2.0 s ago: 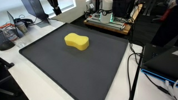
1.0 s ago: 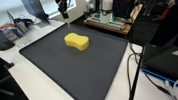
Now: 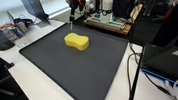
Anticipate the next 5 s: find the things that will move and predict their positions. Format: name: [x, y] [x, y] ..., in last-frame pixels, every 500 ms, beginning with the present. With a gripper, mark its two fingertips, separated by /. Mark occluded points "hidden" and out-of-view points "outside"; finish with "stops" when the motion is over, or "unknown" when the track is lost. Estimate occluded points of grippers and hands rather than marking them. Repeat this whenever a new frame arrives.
thin wooden stick: [71, 25] [77, 24] [82, 24] [86, 24] [88, 25] [90, 26] [92, 27] [90, 26] [87, 26] [79, 28] [78, 31]
gripper: [72, 21]/[72, 20] [73, 22]/[73, 22] [82, 21]/[83, 21] [89, 19]/[90, 20] [91, 21]/[93, 22] [92, 21]/[93, 22] [94, 22]/[96, 23] [92, 20]/[93, 21] [90, 19]/[91, 20] [81, 21]/[81, 22] [78, 26]/[78, 26]

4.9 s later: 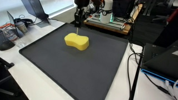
thin wooden stick: [77, 31] [79, 31] [76, 32] [71, 31] [69, 28] [70, 24] [67, 21] [62, 18] [62, 17] [66, 15] [71, 14]
gripper: [78, 25]/[77, 26] [79, 26]/[79, 26] [77, 26]/[75, 26] [71, 25]/[70, 25] [69, 22]/[67, 22] [71, 19]/[70, 19] [68, 14]/[67, 14] [63, 12]/[61, 12] [62, 11]/[60, 11] [67, 9]/[66, 9] [72, 8]/[71, 8]

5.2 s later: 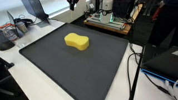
thin wooden stick: [71, 14] [72, 21] [72, 25] [74, 26] [83, 25] [92, 24] [92, 22] [88, 22] [84, 25] [84, 30] [84, 36]
gripper: [72, 9]/[71, 9] [72, 16]/[71, 16] [72, 22]/[71, 22] [75, 20]/[74, 19] [82, 19]/[80, 19] [94, 19]/[92, 18] [95, 16]/[93, 16] [89, 16]/[88, 15] [86, 20]/[84, 19] [86, 28]/[85, 28] [86, 34]/[85, 34]

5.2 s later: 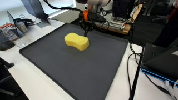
thin wooden stick: [85, 38] [84, 39] [84, 39] [84, 40] [85, 39] [87, 36] [88, 33] [89, 31] [88, 31] [86, 33] [85, 33]
gripper: [86, 34]/[85, 34] [86, 35]/[84, 35] [86, 36]/[84, 36] [86, 37]/[84, 36] [86, 36]/[84, 36] [87, 33]/[85, 33] [91, 28]/[89, 28] [92, 24]/[90, 23] [91, 28]/[90, 27] [89, 30]/[87, 29] [88, 30]/[87, 30]

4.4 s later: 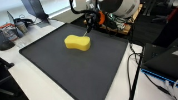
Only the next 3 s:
thin wooden stick: [86, 33] [85, 33] [82, 30] [78, 26] [75, 22] [78, 18] [81, 15]
gripper: [89, 30]/[87, 29] [89, 31]/[88, 30] [83, 26]/[81, 26] [80, 24]/[78, 24] [74, 16]/[73, 16] [78, 12]/[76, 12] [81, 8]/[80, 8]

